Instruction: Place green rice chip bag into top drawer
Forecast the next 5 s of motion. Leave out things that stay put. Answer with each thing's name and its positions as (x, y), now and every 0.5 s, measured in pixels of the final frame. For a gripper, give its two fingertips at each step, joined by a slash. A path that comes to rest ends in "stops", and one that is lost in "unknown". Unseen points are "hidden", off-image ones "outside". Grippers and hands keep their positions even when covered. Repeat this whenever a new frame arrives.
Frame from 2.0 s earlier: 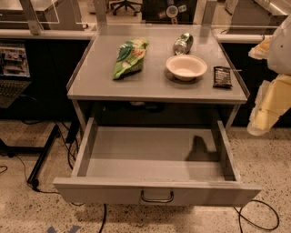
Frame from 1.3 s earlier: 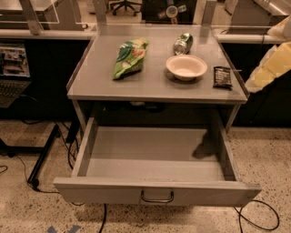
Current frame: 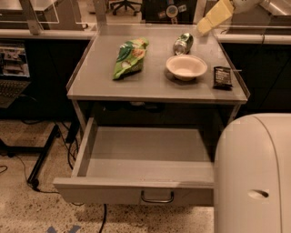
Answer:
robot gripper with yellow fingers: (196, 34)/(199, 5) (198, 36)/(200, 9) (196, 39)/(199, 18) (178, 38)/(185, 22) (165, 36)/(173, 22) (156, 37)/(164, 23) (156, 36)/(164, 23) (149, 36)/(158, 24) (141, 40)/(149, 28) (131, 45)/(140, 33) (122, 50)/(131, 38)

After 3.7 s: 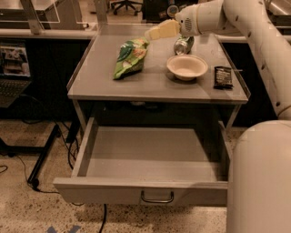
green rice chip bag: (130, 58) (130, 58) (130, 58) (130, 58) (128, 59) (127, 58) (129, 55) (129, 55) (127, 55) (126, 52) (133, 51)
robot gripper with yellow fingers: (147, 36)/(156, 25) (137, 42)/(146, 30) (128, 47)/(137, 35) (120, 51)/(130, 39) (119, 52)/(127, 41) (122, 50)/(126, 43) (126, 47)/(127, 44) (127, 47)/(128, 44) (125, 46)/(126, 43) (129, 41)/(129, 39) (139, 40)/(140, 37)

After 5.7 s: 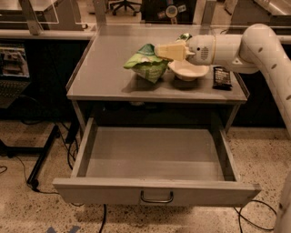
green rice chip bag: (148, 63) (156, 71) (163, 79) (167, 84) (167, 85) (158, 91) (151, 107) (151, 119) (152, 132) stops
white paper bowl: (189, 68) (193, 69) (196, 71) (198, 72) stops
robot gripper with yellow fingers: (155, 51)/(156, 48) (164, 60)/(164, 57) (172, 68)/(172, 65) (176, 73)/(176, 70) (176, 74)/(177, 71) (167, 80)/(167, 77) (161, 96)/(161, 93) (162, 110)/(162, 106) (162, 123)/(163, 119) (160, 123)/(160, 120) (158, 125)/(159, 122)

